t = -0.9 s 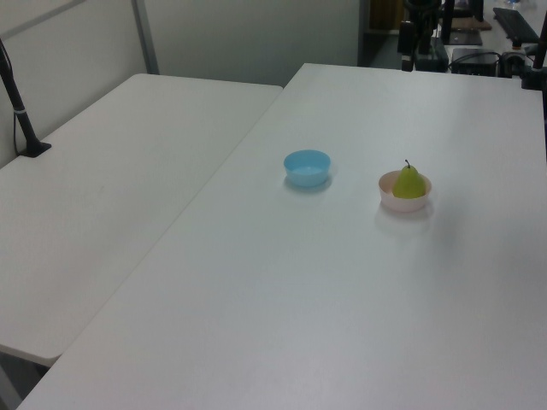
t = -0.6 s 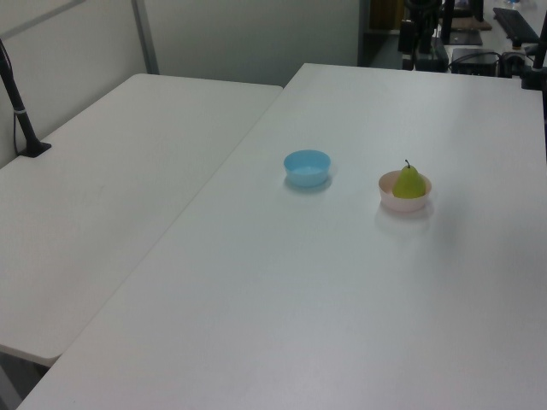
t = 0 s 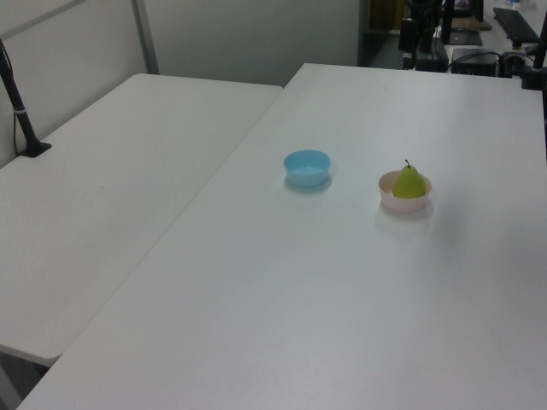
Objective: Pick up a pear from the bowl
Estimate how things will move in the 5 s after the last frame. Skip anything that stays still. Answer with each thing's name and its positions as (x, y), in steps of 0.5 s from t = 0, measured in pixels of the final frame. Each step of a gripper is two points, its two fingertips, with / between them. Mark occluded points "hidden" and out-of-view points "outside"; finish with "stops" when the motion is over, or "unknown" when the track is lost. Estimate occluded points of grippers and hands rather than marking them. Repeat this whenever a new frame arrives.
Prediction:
green pear: (409, 184) (409, 184) (409, 184) (409, 184) (409, 184) (409, 184) (409, 184) (408, 171) (410, 138) (419, 125) (420, 138)
gripper: (425, 53)/(409, 68) (425, 53)/(409, 69) (419, 74)/(418, 90) (421, 118)/(423, 134) (413, 152)/(408, 170) (412, 174)/(409, 191) (411, 175)/(408, 191) (411, 164)/(408, 179) (409, 128)/(404, 143) (423, 113)/(419, 125) (425, 128)/(420, 141)

